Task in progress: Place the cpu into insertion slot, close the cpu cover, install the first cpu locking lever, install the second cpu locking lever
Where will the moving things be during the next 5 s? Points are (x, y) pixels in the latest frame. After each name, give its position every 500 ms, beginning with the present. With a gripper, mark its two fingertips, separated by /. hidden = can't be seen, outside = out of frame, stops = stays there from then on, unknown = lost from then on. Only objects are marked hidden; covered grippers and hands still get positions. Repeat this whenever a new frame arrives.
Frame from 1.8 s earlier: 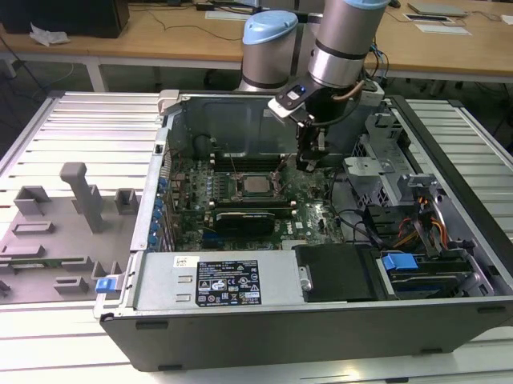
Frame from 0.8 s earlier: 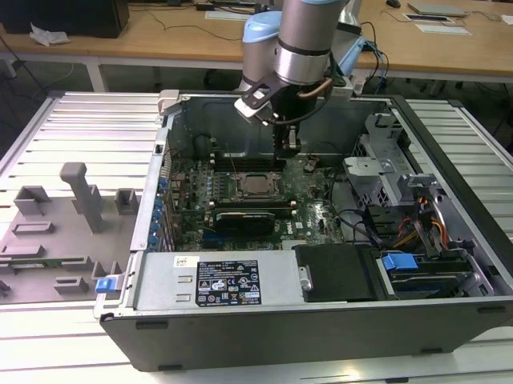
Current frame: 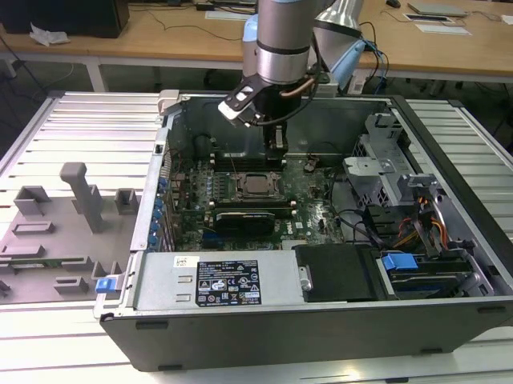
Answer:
gripper: (271, 166)/(271, 166) (265, 168)/(265, 168) (264, 172)/(263, 171) stops

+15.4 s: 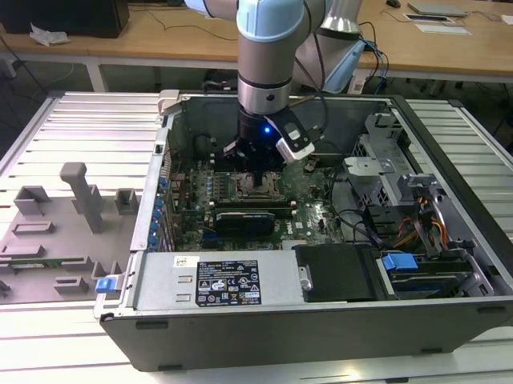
gripper: (257, 183)/(257, 183) (258, 177)/(258, 177) (258, 171)/(258, 171) (259, 170)/(258, 170) (259, 170)/(258, 170) (259, 170)/(258, 170) (256, 170)/(256, 170) (254, 170)/(254, 170) (252, 170)/(251, 170) (249, 170)/(249, 170) (245, 170)/(245, 170)

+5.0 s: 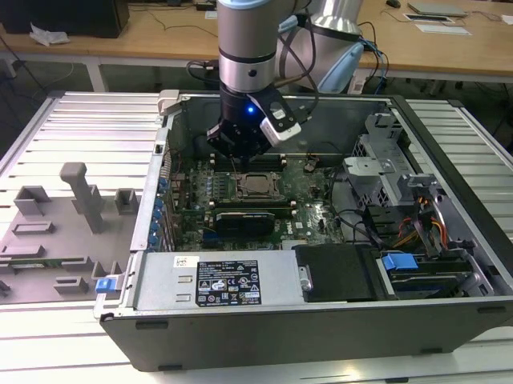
metal cpu locking lever: (233, 164) (233, 164) (233, 164) (233, 164) (233, 164) (233, 164) (233, 164) (234, 164) (240, 165) (246, 166) (252, 166)
gripper: (245, 170)/(245, 170) (240, 170)/(240, 170) (233, 170)/(233, 170) (229, 168)/(229, 168) (229, 162)/(229, 162) (224, 160)/(224, 160) (222, 153)/(221, 153) (220, 149)/(220, 149) (223, 150)/(223, 150) (233, 150)/(233, 150) (242, 151)/(242, 151)

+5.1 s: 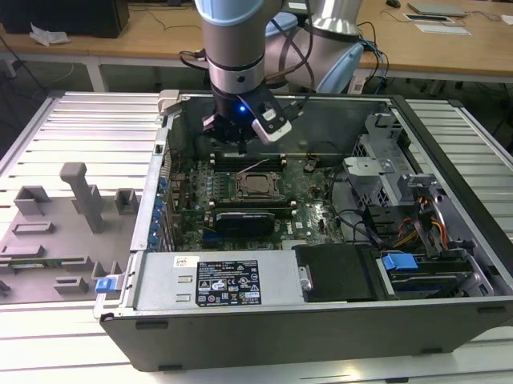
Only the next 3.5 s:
gripper: (243, 151)/(243, 151) (245, 151)/(245, 151) (250, 152)/(249, 152) (255, 152)/(255, 152) (258, 160)/(257, 160) stops

